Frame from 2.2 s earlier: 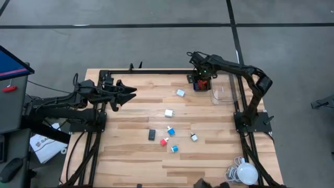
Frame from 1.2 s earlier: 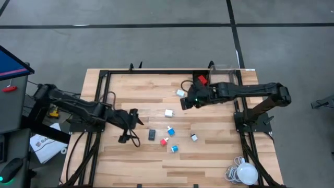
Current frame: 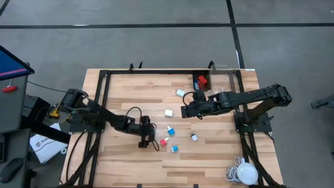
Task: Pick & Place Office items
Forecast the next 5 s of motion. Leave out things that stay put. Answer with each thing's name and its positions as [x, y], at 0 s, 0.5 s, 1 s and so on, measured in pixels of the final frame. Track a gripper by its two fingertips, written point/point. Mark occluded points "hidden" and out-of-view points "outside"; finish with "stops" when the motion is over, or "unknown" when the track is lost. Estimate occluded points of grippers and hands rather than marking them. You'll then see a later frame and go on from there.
black charger: [152, 135] [152, 135] [154, 127] [155, 119] [160, 115] [163, 113] [163, 112] [164, 113] [167, 109] [184, 93] [201, 76]
robot's left gripper: [154, 128]/[153, 141] [153, 130]/[153, 139] [156, 126]/[153, 133] [158, 118]/[153, 121] [165, 114]/[160, 117] [167, 112]/[162, 115] [167, 112]/[162, 115] [166, 109]/[161, 113] [149, 84]/[141, 89] [136, 88]/[126, 94] [131, 96]/[128, 103]
robot's right gripper: [185, 111]/[191, 110] [185, 111]/[191, 110] [175, 115]/[180, 110] [167, 115]/[168, 108] [166, 115]/[166, 108] [164, 118]/[164, 111] [161, 116]/[161, 110] [160, 114]/[160, 113] [167, 108]/[167, 107] [188, 77]/[189, 77] [200, 72]/[201, 72]

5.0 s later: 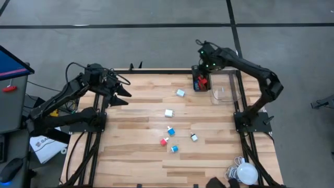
robot's left gripper: [131, 96]/[128, 103] [131, 98]/[129, 104] [133, 100]/[131, 109] [133, 106]/[132, 115] [135, 116]/[134, 124] [148, 110]/[145, 121] [158, 109]/[156, 120] [168, 110]/[165, 121] [169, 107]/[167, 117] [170, 110]/[169, 116] [171, 114]/[170, 118]
robot's right gripper: [200, 72]/[201, 72] [197, 79]/[198, 78] [196, 75]/[202, 73] [197, 94]/[201, 89] [202, 119]/[208, 115] [203, 132]/[209, 129] [203, 134]/[210, 132] [201, 133]/[208, 132] [201, 134]/[208, 132] [200, 134]/[207, 132] [186, 129]/[190, 122]

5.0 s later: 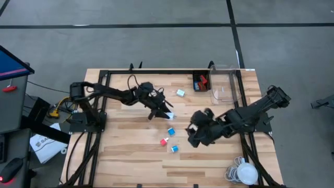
white charger: [170, 116] [169, 115] [169, 114] [168, 114] [169, 114] hidden hidden hidden [220, 79] [219, 80] [217, 82]
robot's left gripper: [171, 114]/[170, 118] [170, 111]/[169, 113] [170, 112]/[169, 113] [169, 112]/[167, 113] [159, 99]/[154, 102] [141, 89]/[137, 92] [132, 94]/[130, 97] [134, 97]/[133, 99] [136, 100]/[134, 103] [136, 101]/[134, 104] [135, 105]/[133, 108]
robot's right gripper: [186, 129]/[190, 122] [177, 121]/[178, 112] [168, 121]/[168, 112] [167, 115]/[168, 110] [175, 115]/[176, 110] [208, 92]/[212, 90] [216, 81]/[220, 80] [218, 81]/[221, 82] [218, 82]/[222, 83] [216, 82]/[219, 83] [215, 83]/[218, 84]

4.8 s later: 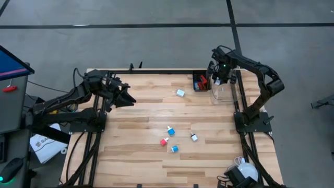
robot's left gripper: [136, 102]/[134, 105] [136, 106]/[133, 109] [136, 107]/[133, 109] [136, 107]/[133, 109] [134, 106]/[132, 109] [134, 107]/[131, 109] [134, 105]/[132, 107] [134, 104]/[131, 106] [134, 104]/[131, 106] [134, 104]/[131, 106] [133, 108]/[130, 110]
robot's right gripper: [215, 83]/[218, 84] [214, 82]/[219, 84] [208, 79]/[213, 80] [184, 95]/[187, 90] [176, 97]/[182, 89] [177, 94]/[183, 87] [180, 95]/[185, 88] [179, 98]/[184, 91] [180, 99]/[184, 93] [175, 98]/[177, 95] [176, 102]/[179, 98]

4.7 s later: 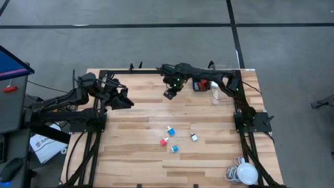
robot's left gripper: [134, 105]/[131, 107] [133, 109]/[130, 111] [131, 109]/[128, 112] [132, 109]/[129, 111] [132, 108]/[129, 111] [132, 108]/[129, 110] [132, 108]/[129, 110] [132, 108]/[128, 111] [131, 109]/[128, 112] [129, 111]/[125, 113] [127, 111]/[123, 113]
robot's right gripper: [172, 97]/[174, 94] [183, 100]/[186, 96] [201, 88]/[206, 87] [217, 88]/[222, 89] [214, 86]/[218, 87] [213, 81]/[220, 84] [207, 85]/[215, 86] [197, 116]/[205, 116] [191, 135]/[199, 133] [190, 139]/[195, 136] [190, 138]/[196, 135]

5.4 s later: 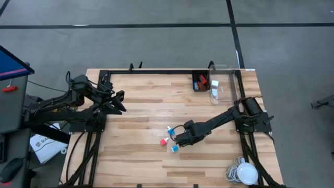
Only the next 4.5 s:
robot's right gripper: [190, 138]/[197, 135] [188, 135]/[196, 133] [189, 126]/[197, 123] [191, 128]/[198, 124] [191, 128]/[198, 124] [190, 129]/[194, 127] [196, 97]/[200, 96] [213, 85]/[217, 84] [219, 84]/[223, 84] [224, 80]/[228, 81]

